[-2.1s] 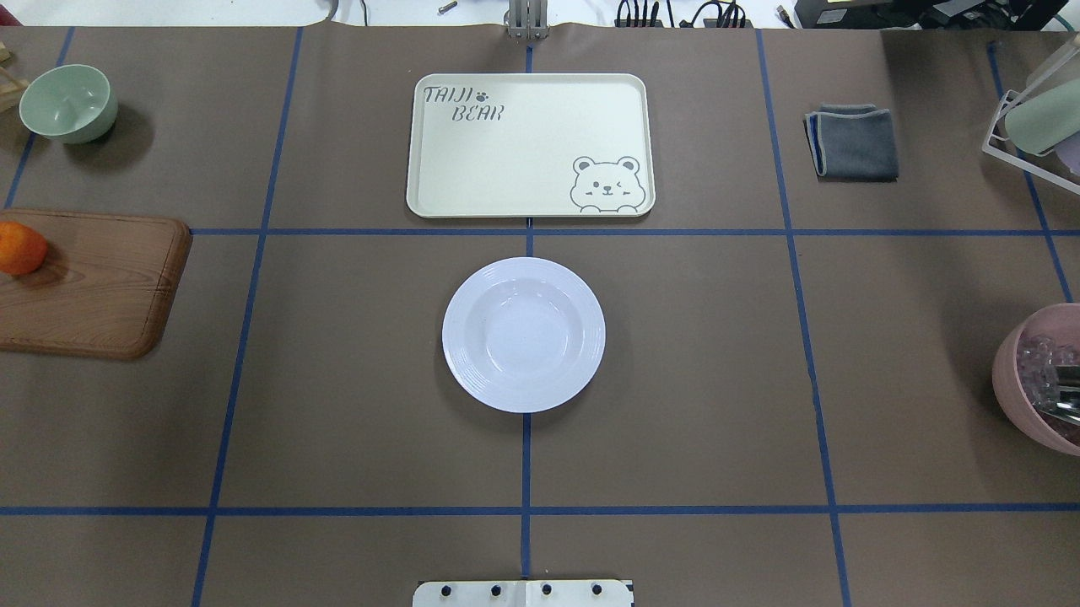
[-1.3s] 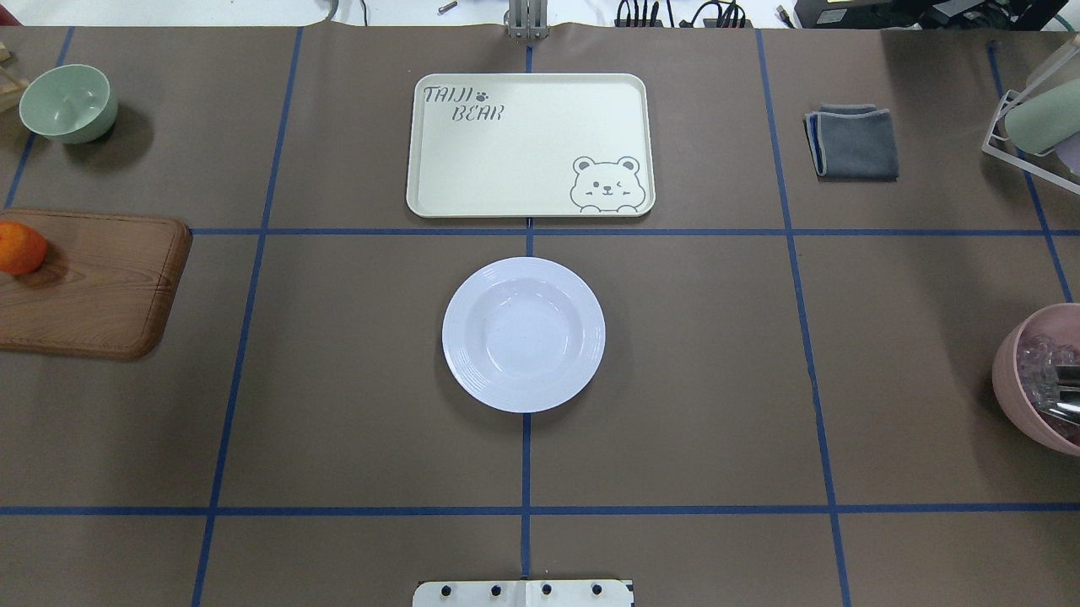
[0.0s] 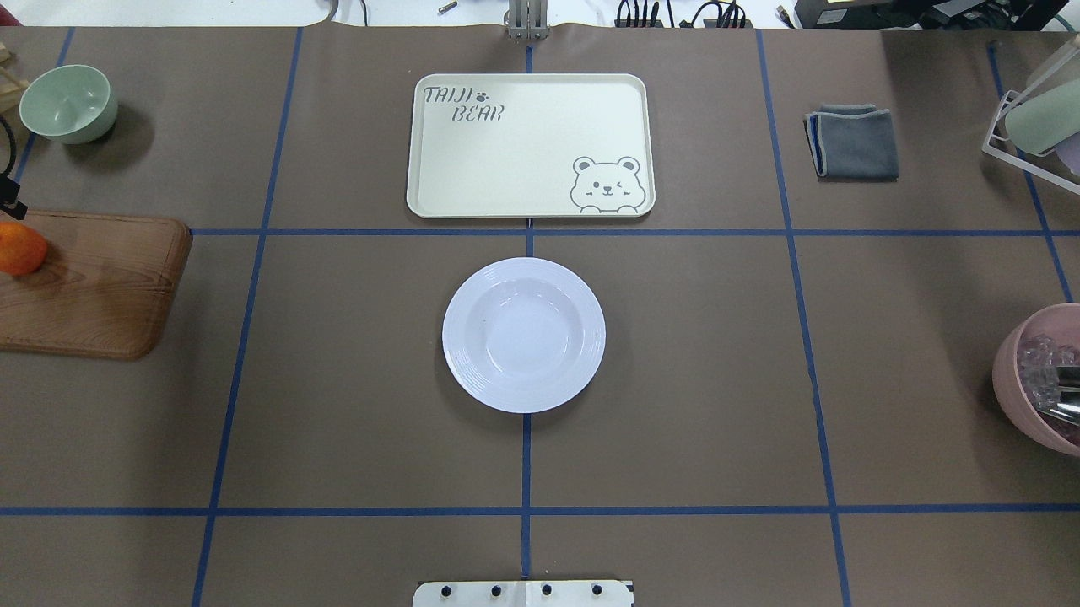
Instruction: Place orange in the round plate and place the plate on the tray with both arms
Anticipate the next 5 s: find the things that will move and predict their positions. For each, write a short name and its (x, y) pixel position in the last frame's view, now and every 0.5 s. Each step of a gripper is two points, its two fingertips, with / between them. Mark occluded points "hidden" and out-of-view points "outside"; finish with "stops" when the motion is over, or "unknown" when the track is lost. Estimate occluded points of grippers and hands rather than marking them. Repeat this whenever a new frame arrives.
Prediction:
orange: (17, 248) (17, 248) (17, 248) (17, 248) (17, 248) (20, 249) (116, 219) (283, 215) (438, 260) (485, 293) (518, 324)
robot's left gripper: outside/(21, 214) outside/(36, 229) outside/(39, 232) outside/(41, 231) outside/(45, 236) outside/(45, 239) (86, 216)/(130, 204) (261, 219)/(302, 196) (421, 261)/(462, 238) (487, 324)/(530, 303) (503, 336)/(545, 316)
robot's right gripper: outside outside outside outside outside outside (1031, 201)/outside (901, 198)/(963, 204) (732, 226)/(796, 240) (656, 286)/(720, 296) (633, 308)/(697, 317)

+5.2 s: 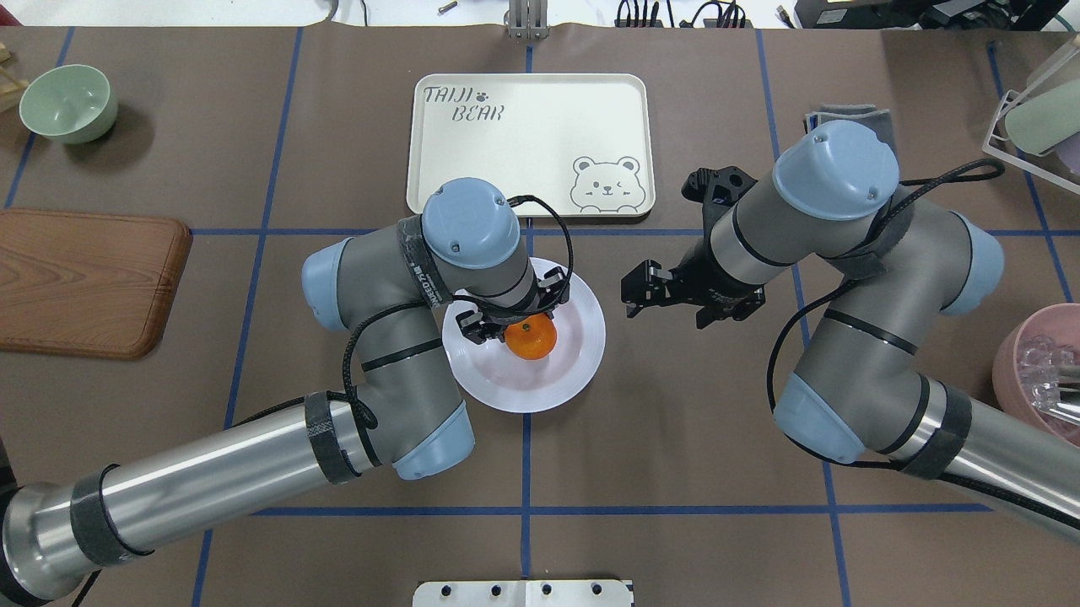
orange: (530, 336) (532, 332) (532, 329) (532, 329) (532, 329) (532, 329) (532, 329) (525, 325) (512, 311) (501, 254) (504, 167)
white round plate: (523, 334) (523, 334) (523, 334) (523, 334) (523, 334) (523, 334) (523, 334) (518, 330) (509, 320) (512, 274) (511, 185)
robot's left gripper: (504, 333)/(546, 314) (496, 328)/(551, 304) (474, 296)/(531, 268) (427, 241)/(486, 206) (415, 222)/(474, 184) (413, 220)/(471, 182) (410, 222)/(469, 184) (411, 222)/(470, 184) (411, 219)/(469, 181) (397, 209)/(455, 168) (375, 215)/(434, 174)
robot's right gripper: (629, 312)/(693, 322) (596, 314)/(655, 334) (567, 312)/(614, 345) (601, 307)/(631, 348) (611, 322)/(625, 363) (597, 329)/(611, 367) (577, 322)/(597, 356) (569, 325)/(589, 356) (563, 334)/(564, 337) (568, 290)/(568, 292) (565, 202)/(566, 205)

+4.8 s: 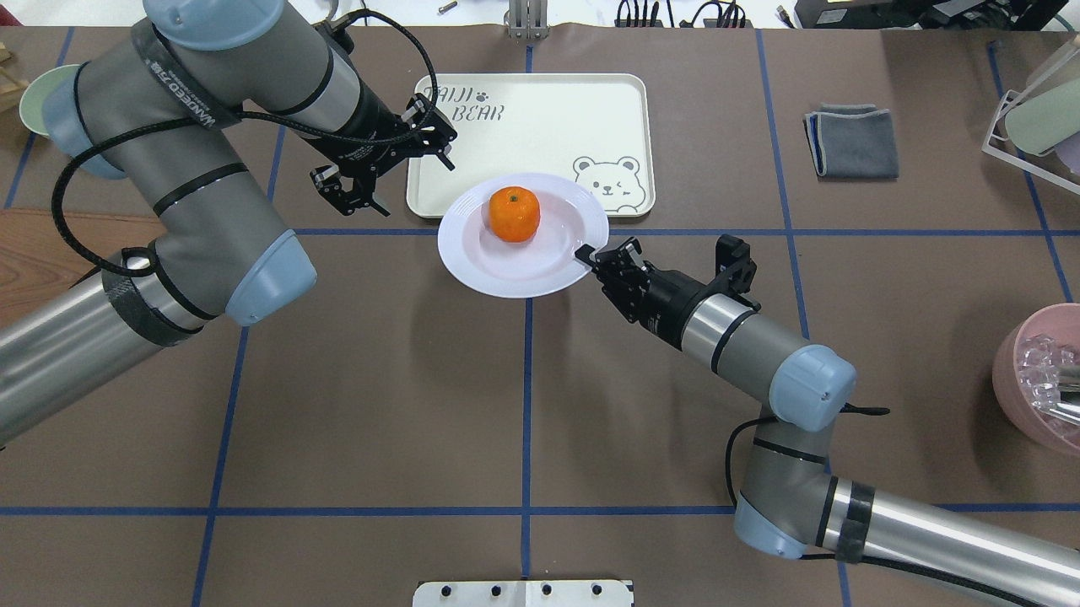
orange: (513, 214) (500, 131) (513, 115) (517, 121) stops
white round plate: (523, 234) (504, 147) (513, 130) (515, 137) stops
robot's left gripper: (389, 208)/(447, 167) (362, 223)/(421, 181) (346, 232)/(405, 190) (347, 232)/(407, 190) (343, 229)/(403, 187) (264, 213)/(327, 184) (77, 184)/(146, 182) outside outside outside outside
robot's right gripper: (576, 250)/(576, 252) (545, 160)/(546, 163) (547, 150)/(548, 153) (560, 148)/(565, 176) (591, 164)/(602, 222) (640, 143)/(664, 201) (774, 112)/(825, 142) (955, 149)/(1013, 145) (1070, 166)/outside outside outside

